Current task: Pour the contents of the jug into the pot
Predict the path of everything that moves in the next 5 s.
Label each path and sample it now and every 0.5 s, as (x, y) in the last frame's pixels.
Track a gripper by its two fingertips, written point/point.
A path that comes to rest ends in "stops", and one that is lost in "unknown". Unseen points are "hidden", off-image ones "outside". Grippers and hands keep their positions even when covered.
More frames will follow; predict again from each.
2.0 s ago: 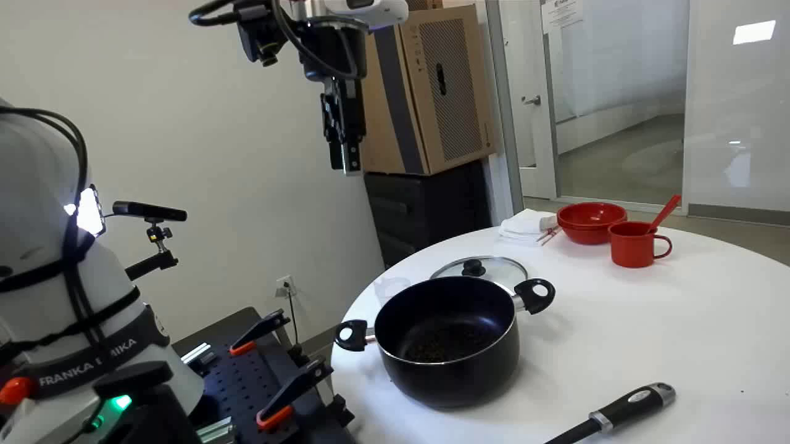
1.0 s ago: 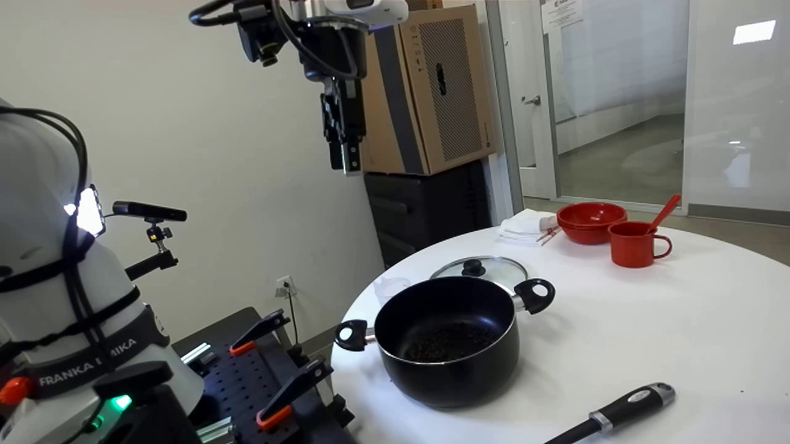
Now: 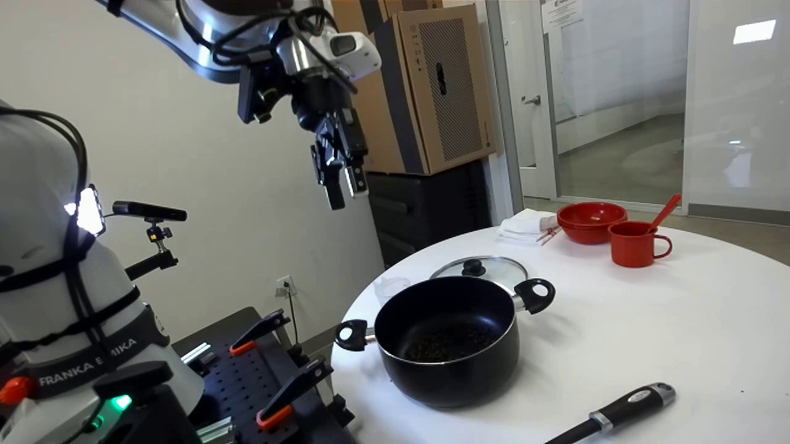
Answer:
gripper: (364, 196)/(342, 208) (326, 215)/(321, 206) (324, 217)/(322, 204) (332, 215)/(342, 193) (339, 210)/(357, 185) (345, 206)/(363, 179) (360, 233)/(384, 207) (368, 247)/(395, 222) (366, 263)/(390, 238) (354, 259)/(375, 235) (371, 257)/(398, 235)

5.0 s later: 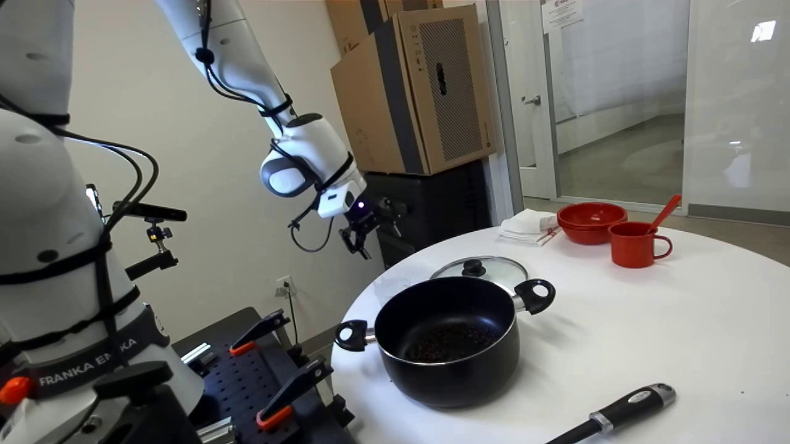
gripper: (371, 257)/(398, 235) (374, 265)/(402, 244) (370, 279)/(399, 259) (364, 297)/(395, 278) (361, 295)/(390, 275) (354, 279)/(381, 258) (359, 284)/(387, 265) (363, 279)/(392, 261) (366, 278)/(393, 262) (372, 281)/(397, 265) (374, 290)/(399, 274)

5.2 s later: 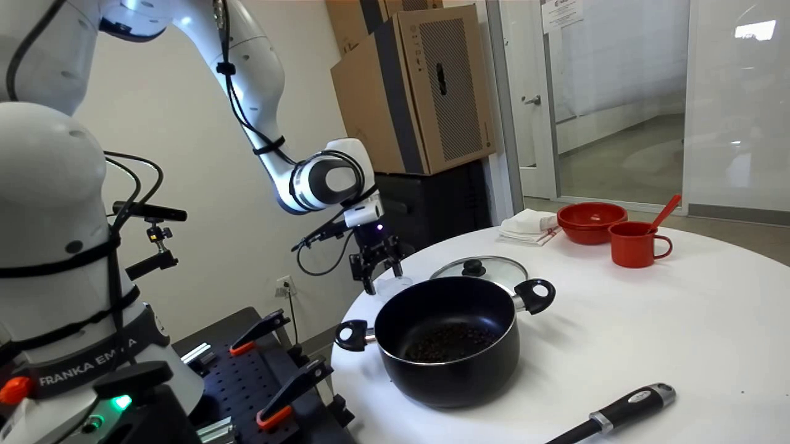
clear plastic measuring jug: (395, 297) (395, 297) (393, 297) (391, 296) (391, 296) (389, 292) (388, 276) (399, 247) (409, 219) (412, 219) (394, 237)
gripper: (374, 292)/(398, 277) (375, 297)/(387, 289) (378, 294)/(379, 293) (372, 295)/(383, 287) (366, 292)/(383, 279) (368, 286)/(374, 281) (362, 259)/(368, 254) (351, 198)/(357, 192) (376, 183)/(385, 177) (391, 199)/(400, 195) (374, 217)/(382, 215)

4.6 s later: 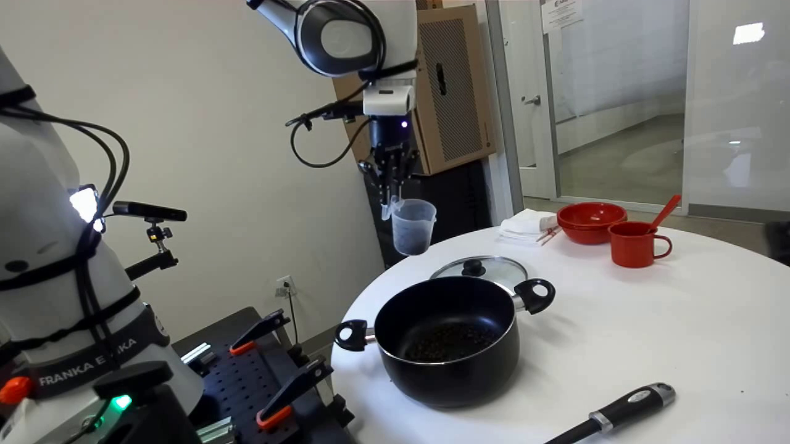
clear plastic measuring jug: (411, 226) (391, 239) (385, 228) (398, 222) (406, 221) (408, 218) (411, 221) (399, 217) (393, 205) (402, 198) (411, 196)
gripper: (388, 206)/(397, 203) (372, 215)/(380, 213) (374, 199)/(384, 199) (399, 192)/(408, 193) (410, 193)/(419, 195) (416, 190)/(424, 194) (423, 197)/(430, 200) (413, 190)/(419, 195) (410, 180)/(415, 186) (424, 171)/(429, 179) (434, 173)/(439, 182)

